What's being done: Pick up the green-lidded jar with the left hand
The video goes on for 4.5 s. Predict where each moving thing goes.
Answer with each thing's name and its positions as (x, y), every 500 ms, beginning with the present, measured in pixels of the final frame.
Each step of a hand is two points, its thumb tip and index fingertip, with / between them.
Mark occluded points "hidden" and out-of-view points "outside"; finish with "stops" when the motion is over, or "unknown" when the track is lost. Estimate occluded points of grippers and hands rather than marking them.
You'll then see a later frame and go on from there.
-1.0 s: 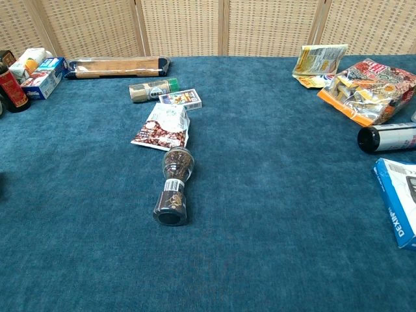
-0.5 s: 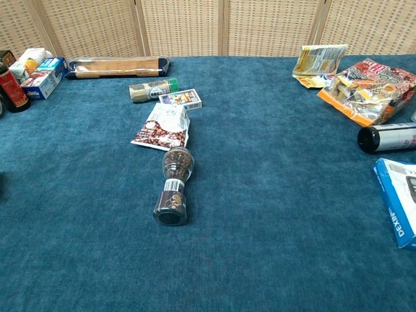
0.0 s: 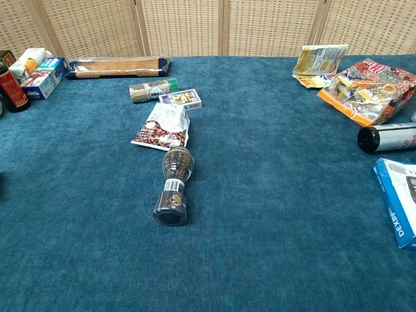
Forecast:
green-lidded spice jar: (153, 90) (153, 90) (153, 90) (153, 90) (153, 90) (153, 90) (152, 94) (143, 89) (140, 41) hidden
left robot hand: outside (40, 99)/(71, 44) (76, 93)/(99, 46) (108, 91)/(124, 51) (130, 97)/(143, 60) (150, 105)/(159, 73) (153, 105)/(160, 84) (146, 97)/(150, 78) (139, 50)/(145, 27) outside

